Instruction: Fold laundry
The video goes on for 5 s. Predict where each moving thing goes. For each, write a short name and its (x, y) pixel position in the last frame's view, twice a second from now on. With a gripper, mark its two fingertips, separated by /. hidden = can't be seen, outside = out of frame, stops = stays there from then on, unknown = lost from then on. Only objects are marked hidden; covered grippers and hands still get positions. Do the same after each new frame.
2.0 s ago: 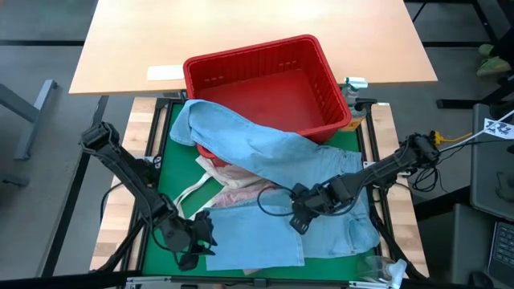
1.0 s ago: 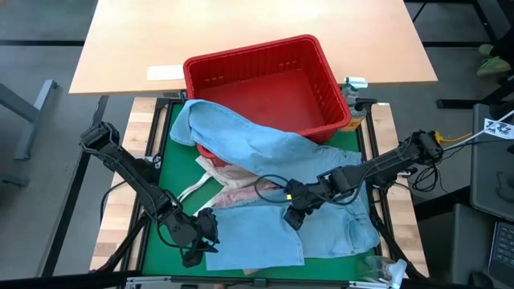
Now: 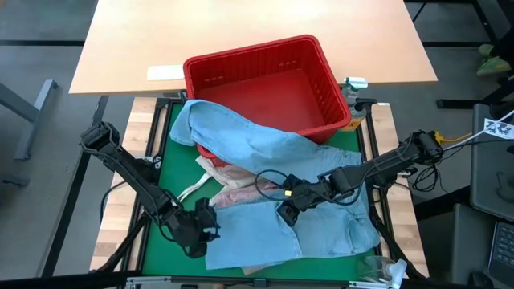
robot's left gripper: (220, 229)/(220, 237) (221, 221)/(221, 229) (209, 210)/(210, 218) (209, 202)/(210, 209) (201, 213)/(202, 220) (210, 244)/(209, 252) (213, 256)/(213, 264) stops
robot's right gripper: (277, 210)/(281, 205) (292, 214)/(297, 209) (280, 207)/(284, 201) (285, 216)/(289, 209) (289, 212)/(293, 205) (284, 243)/(286, 234) (286, 252)/(288, 243) (287, 253)/(289, 245) (287, 253)/(289, 245) (282, 244)/(283, 234) (278, 235)/(278, 223)

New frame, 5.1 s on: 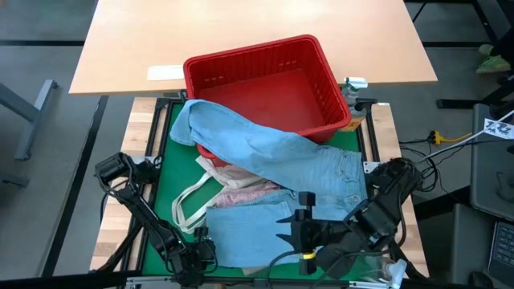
robot's left gripper: (214, 255)/(213, 263) (214, 255)/(214, 263) (216, 254)/(215, 262) (215, 261)/(214, 274) (206, 249)/(206, 260) (203, 237)/(208, 245) (207, 235)/(211, 243) (212, 240)/(213, 243) (201, 246)/(201, 246) (199, 236)/(199, 237) (212, 228)/(212, 228)
robot's right gripper: (277, 232)/(277, 220) (275, 233)/(275, 221) (274, 233)/(275, 221) (275, 233)/(275, 222) (275, 233)/(275, 222) (275, 235)/(275, 224) (276, 235)/(276, 223) (278, 233)/(278, 222) (282, 228)/(283, 218) (287, 234)/(288, 224) (292, 236)/(293, 227)

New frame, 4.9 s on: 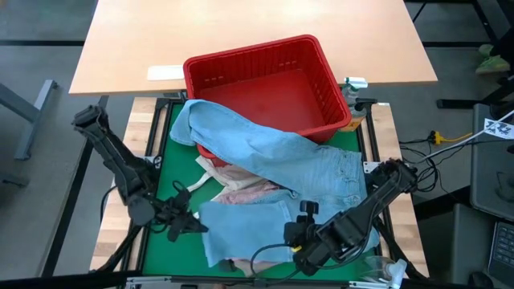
light blue jeans: (284, 189) (286, 188) (286, 188) (287, 188) (289, 185) (292, 181) stops
robot's left gripper: (208, 230)/(208, 230) (227, 223)/(227, 223) (230, 225)/(230, 225) (236, 227)/(236, 227) (261, 228)/(261, 229) (309, 241)/(309, 242) (332, 227)/(332, 227) (346, 216)/(346, 217) (357, 217)/(357, 217) (350, 214)/(350, 214) (349, 210)/(351, 213)
robot's right gripper: (291, 237)/(292, 227) (292, 229)/(293, 219) (277, 237)/(279, 228) (278, 243)/(280, 234) (297, 231)/(298, 221) (309, 224)/(310, 213) (318, 212)/(320, 201) (318, 203)/(320, 192) stops

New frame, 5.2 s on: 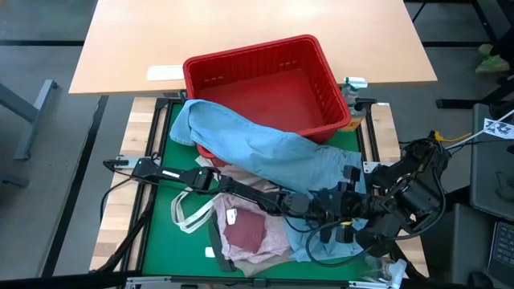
robot's left gripper: (351, 214)/(352, 221) (354, 208)/(354, 214) (353, 220)/(352, 230) (349, 228)/(343, 237) (317, 232)/(313, 240) (303, 251)/(298, 259) (295, 257)/(290, 264) (302, 257)/(298, 265) (298, 251)/(295, 260) (293, 256)/(290, 265) (292, 250)/(292, 251)
robot's right gripper: (317, 203)/(319, 192) (317, 202)/(318, 191) (317, 203)/(318, 192) (324, 217)/(326, 206) (332, 222)/(334, 212) (325, 247)/(327, 239) (333, 259)/(335, 251) stops

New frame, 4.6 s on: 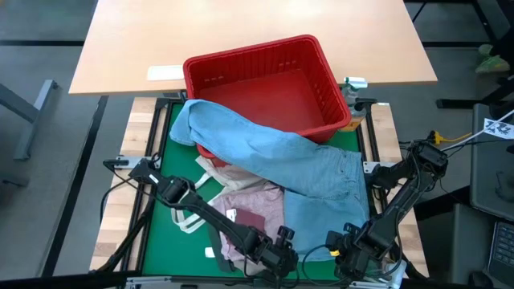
robot's left gripper: (293, 256)/(290, 264) (290, 251)/(290, 251) (288, 256)/(288, 257) (292, 263)/(290, 271) (300, 255)/(299, 262) (291, 253)/(289, 260) (295, 257)/(293, 264) (296, 220)/(295, 228) (294, 201)/(293, 207) (287, 194)/(287, 201) (288, 196)/(288, 203)
robot's right gripper: (336, 261)/(338, 253) (336, 261)/(338, 253) (336, 261)/(338, 253) (338, 258)/(340, 251) (343, 245)/(346, 238) (359, 242)/(364, 235) (356, 243)/(360, 236) (351, 212)/(356, 206) (349, 202)/(354, 196) (356, 206)/(361, 200) (365, 200)/(370, 195)

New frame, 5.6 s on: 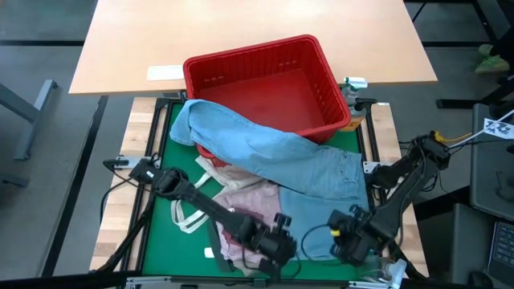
robot's left gripper: (291, 242)/(289, 249) (289, 253)/(287, 260) (289, 258)/(286, 265) (286, 256)/(283, 263) (268, 221)/(265, 228) (234, 163)/(235, 171) (177, 136)/(181, 141) (177, 146)/(181, 151) (188, 148)/(195, 158) (190, 140)/(198, 150) (188, 138)/(197, 145)
robot's right gripper: (335, 236)/(339, 229) (331, 246)/(334, 239) (332, 256)/(335, 249) (333, 263)/(336, 256) (327, 266)/(329, 257) (313, 253)/(315, 245) (301, 238)/(303, 230) (294, 227)/(296, 219) stops

